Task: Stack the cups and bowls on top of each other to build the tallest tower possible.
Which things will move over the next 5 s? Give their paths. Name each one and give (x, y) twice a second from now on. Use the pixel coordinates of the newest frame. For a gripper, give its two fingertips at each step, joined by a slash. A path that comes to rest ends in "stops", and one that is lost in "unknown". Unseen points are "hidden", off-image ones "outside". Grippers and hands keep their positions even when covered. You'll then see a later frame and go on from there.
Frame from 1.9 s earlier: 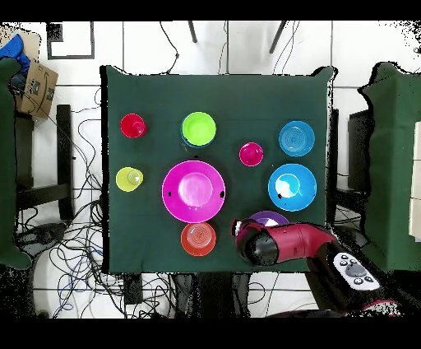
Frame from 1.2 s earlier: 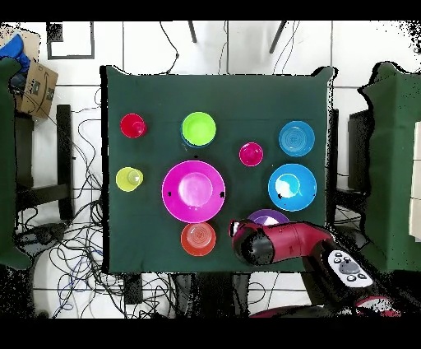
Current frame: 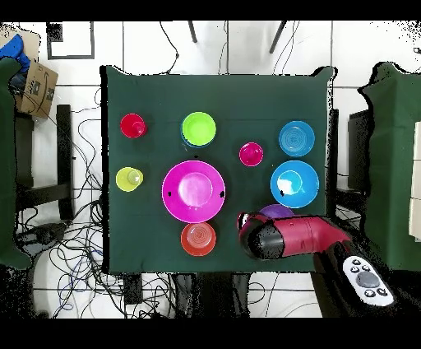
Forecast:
purple bowl: (276, 228) (276, 218) (274, 205) (268, 202) (258, 193) (245, 175) (231, 158) (215, 149) (206, 148) (201, 142) (203, 139)
medium bright blue bowl: (295, 184) (297, 173) stops
gripper: (255, 216)/(255, 216) (256, 208)/(256, 208) (252, 199)/(252, 199) (245, 195)/(245, 195) (235, 188)/(235, 188) (220, 167)/(220, 167) (208, 150)/(208, 150) (194, 141)/(194, 141) (187, 143)/(187, 143) (178, 137)/(178, 137) (178, 132)/(178, 132)

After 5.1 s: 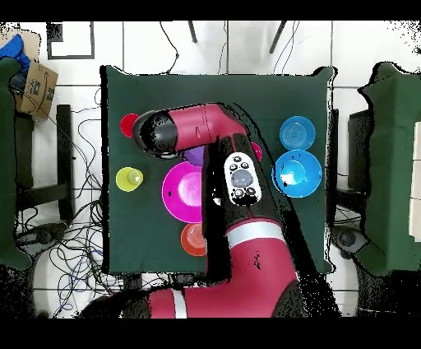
purple bowl: (203, 138) (212, 137) (210, 135) (203, 129) (193, 124) (189, 124) (192, 123) (189, 121) (182, 117) stops
gripper: (179, 132)/(179, 132) (184, 132)/(184, 132) (185, 124)/(185, 124) (179, 116)/(179, 116) (170, 108)/(170, 108) (168, 111)/(168, 111) (173, 108)/(173, 108) (167, 111)/(167, 111) (151, 104)/(164, 110) (147, 103)/(160, 109) (154, 107)/(166, 114)

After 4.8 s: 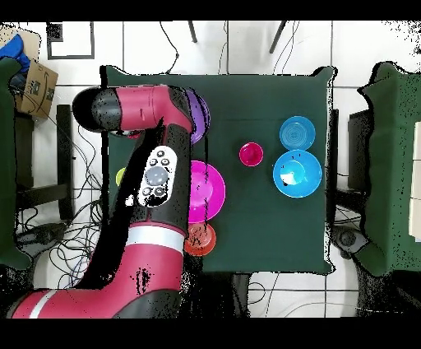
gripper: (149, 104)/(161, 111) (169, 112)/(181, 120) (183, 112)/(194, 121) (182, 107)/(193, 116) (180, 120)/(191, 130) (186, 133)/(197, 142) (183, 140)/(194, 148) (177, 142)/(188, 150) (172, 141)/(184, 148) (169, 146)/(181, 153) (169, 159)/(180, 166)

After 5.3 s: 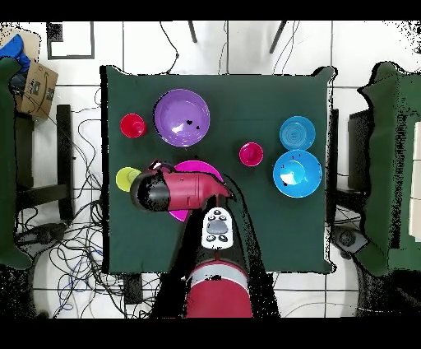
large magenta bowl: (193, 191) (194, 191) (195, 192) (196, 190) (198, 195) (200, 194) (203, 193) (203, 190) (200, 185) (193, 169) (184, 150)
gripper: (169, 165)/(180, 171) (171, 167)/(182, 173) (170, 174)/(181, 179) (168, 179)/(177, 183) (172, 179)/(178, 182) (175, 176)/(179, 178) (185, 173)/(185, 173) (183, 168)/(183, 168) (179, 164)/(179, 164) (174, 146)/(174, 146) (166, 125)/(166, 125)

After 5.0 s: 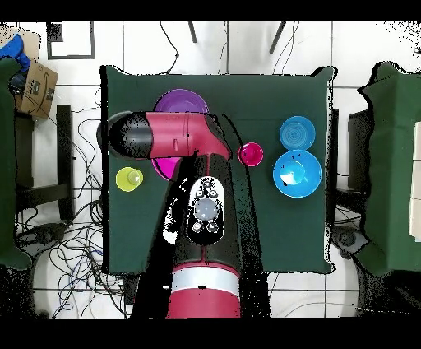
large magenta bowl: (184, 150) (182, 133) (184, 123) (189, 119) (186, 117) (180, 115) stops
gripper: (167, 125)/(167, 125) (162, 109)/(162, 109) (166, 97)/(166, 97) (174, 98)/(174, 98) (166, 98)/(166, 98) (143, 82)/(154, 90) (138, 67)/(149, 77) (142, 68)/(154, 79) (156, 75)/(167, 87) (173, 84)/(183, 97) (203, 99)/(212, 112)

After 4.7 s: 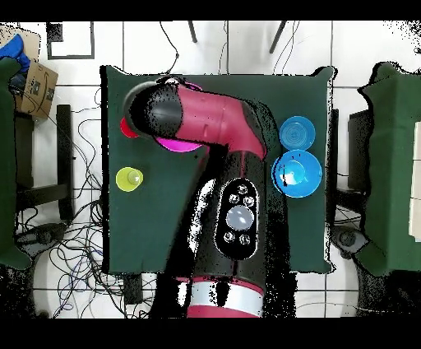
gripper: (180, 87)/(190, 100) (211, 107)/(220, 120) (217, 122)/(227, 133) (221, 126)/(232, 137) (222, 127)/(233, 136) (212, 128)/(223, 135) (208, 126)/(219, 133) (209, 125)/(221, 132) (215, 127)/(228, 134) (223, 130)/(235, 137) (232, 133)/(244, 140)

